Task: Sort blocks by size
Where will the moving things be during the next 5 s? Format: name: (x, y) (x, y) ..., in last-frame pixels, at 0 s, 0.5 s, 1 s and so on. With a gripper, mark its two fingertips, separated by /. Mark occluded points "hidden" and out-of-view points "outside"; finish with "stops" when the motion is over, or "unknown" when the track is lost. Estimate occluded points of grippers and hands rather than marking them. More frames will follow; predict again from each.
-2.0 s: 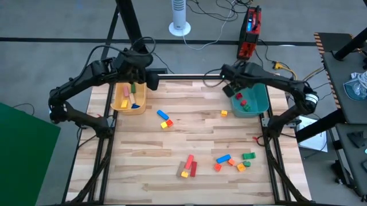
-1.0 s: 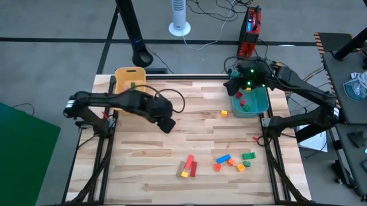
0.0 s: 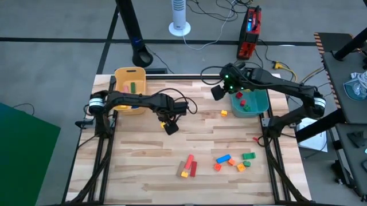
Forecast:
left gripper: (161, 126)/(170, 117) (160, 126)/(169, 119) (161, 126)/(169, 120) (160, 126)/(169, 120) (161, 126)/(169, 120) (161, 126)/(169, 120) (161, 126)/(167, 122) (162, 126)/(166, 122) (165, 119)/(170, 115) (171, 113)/(175, 109) (181, 110)/(183, 105)
right gripper: (236, 93)/(228, 82) (233, 93)/(225, 82) (232, 93)/(225, 82) (232, 93)/(225, 82) (232, 93)/(225, 82) (232, 93)/(225, 82) (231, 94)/(223, 83) (228, 96)/(220, 85) (226, 98)/(218, 85) (221, 100)/(214, 87) (212, 104)/(208, 90)

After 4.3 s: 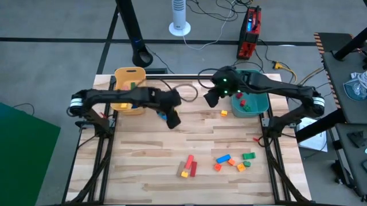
yellow cube: hidden hidden hidden (195, 100) (195, 101) hidden hidden hidden (240, 109) stops
dark red cube: (243, 103) hidden hidden hidden hidden hidden hidden (243, 103) (245, 97) stops
left gripper: (167, 115)/(171, 111) (177, 111)/(180, 107) (187, 107)/(188, 103) (197, 104)/(197, 99) (198, 105)/(198, 101) (197, 101)/(196, 97) (193, 94)/(193, 90) (190, 94)/(190, 90) (176, 100)/(175, 93) (162, 108)/(170, 103) (159, 114)/(167, 109)
right gripper: (225, 98)/(217, 86) (216, 102)/(211, 89) (206, 106)/(205, 92) (197, 110)/(199, 94) (195, 109)/(194, 95) (205, 105)/(203, 95) (223, 101)/(220, 94) (240, 99)/(237, 94) (245, 99)/(238, 92) (244, 96)/(237, 86) (241, 95)/(234, 85)

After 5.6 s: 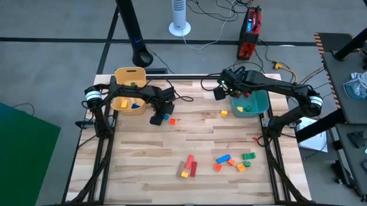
red-orange cube: (172, 121) (172, 121) (172, 121) (172, 121) (172, 121) (172, 121) (172, 121) (173, 122) (173, 122) (173, 117) (174, 104)
long blue block: (163, 115) (169, 111) (148, 95) (130, 85) (139, 95) stops
left gripper: (162, 117)/(165, 113) (167, 113)/(170, 108) (146, 95)/(150, 92) (125, 83)/(136, 80) (136, 88)/(146, 78) (153, 105)/(160, 95) (166, 120)/(172, 109) (170, 122)/(175, 114) (171, 124)/(174, 118) (172, 119)/(174, 115) (174, 106)/(174, 102)
right gripper: (238, 96)/(230, 85) (238, 96)/(230, 85) (237, 96)/(229, 85) (236, 96)/(228, 85) (236, 97)/(228, 86) (236, 98)/(228, 88) (237, 99)/(229, 90) (239, 99)/(231, 89) (239, 99)/(231, 89) (230, 98)/(223, 88) (208, 96)/(205, 84)

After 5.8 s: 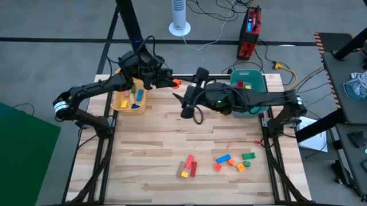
red-orange cube: (175, 84) (175, 83) (174, 82) (179, 79) (200, 73) hidden (243, 89) (236, 93) (236, 93) (236, 93) hidden
left gripper: (177, 86)/(175, 82) (176, 85)/(174, 81) (175, 84)/(173, 80) (177, 80)/(175, 75) (180, 69)/(179, 67) (183, 78)/(182, 76) (178, 91)/(178, 90) (163, 98)/(160, 95) (157, 93)/(151, 85) (161, 95)/(155, 87) (163, 97)/(157, 88)
right gripper: (173, 93)/(176, 78) (171, 89)/(174, 76) (170, 86)/(173, 75) (176, 84)/(179, 75) (208, 77)/(209, 71) (240, 80)/(236, 75) (247, 87)/(240, 80) (244, 92)/(235, 83) (234, 107)/(224, 100) (227, 111)/(216, 107) (227, 113)/(219, 110)

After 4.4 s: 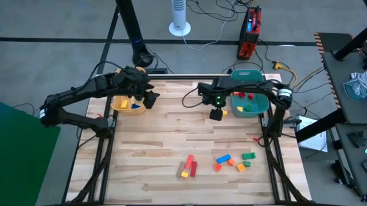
yellow-orange cube: (224, 113) (224, 113) (226, 119) (235, 148) (238, 161) stops
yellow-orange cube: (241, 167) (241, 167) (241, 170) (245, 182) (246, 195) hidden hidden hidden hidden hidden hidden
left gripper: (160, 95)/(154, 86) (163, 96)/(157, 88) (164, 97)/(158, 89) (164, 96)/(159, 88) (165, 97)/(160, 88) (168, 95)/(163, 86) (170, 93)/(165, 83) stops
right gripper: (227, 110)/(216, 106) (227, 113)/(218, 110) (226, 112)/(220, 110) (222, 109)/(218, 108) (234, 121)/(228, 118) (249, 168)/(239, 166) (252, 199)/(240, 196) (251, 201)/(241, 198) (252, 197)/(242, 195) (252, 198)/(242, 195) (251, 200)/(243, 198)

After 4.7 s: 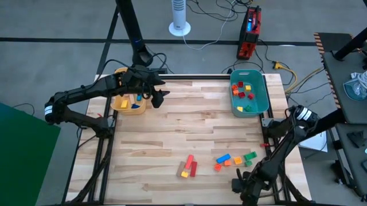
yellow-orange cube: hidden hidden hidden hidden hidden (228, 168) hidden hidden hidden (217, 161) (218, 158)
long blue block: (223, 158) (223, 158) (223, 158) (223, 158) (223, 158) (223, 158) (223, 158) (223, 158) (211, 140) (167, 88) (151, 94)
orange cube: (227, 163) (227, 163) (227, 163) (227, 163) hidden hidden hidden hidden hidden (178, 90) (177, 82)
right gripper: (251, 200)/(242, 197) (251, 200)/(243, 199) (253, 198)/(245, 196) (251, 200)/(244, 198) (242, 186)/(236, 184) (231, 168)/(225, 164) (232, 169)/(226, 165) (229, 169)/(223, 165) (227, 166)/(222, 163) (228, 161)/(221, 156) (228, 154)/(218, 148)

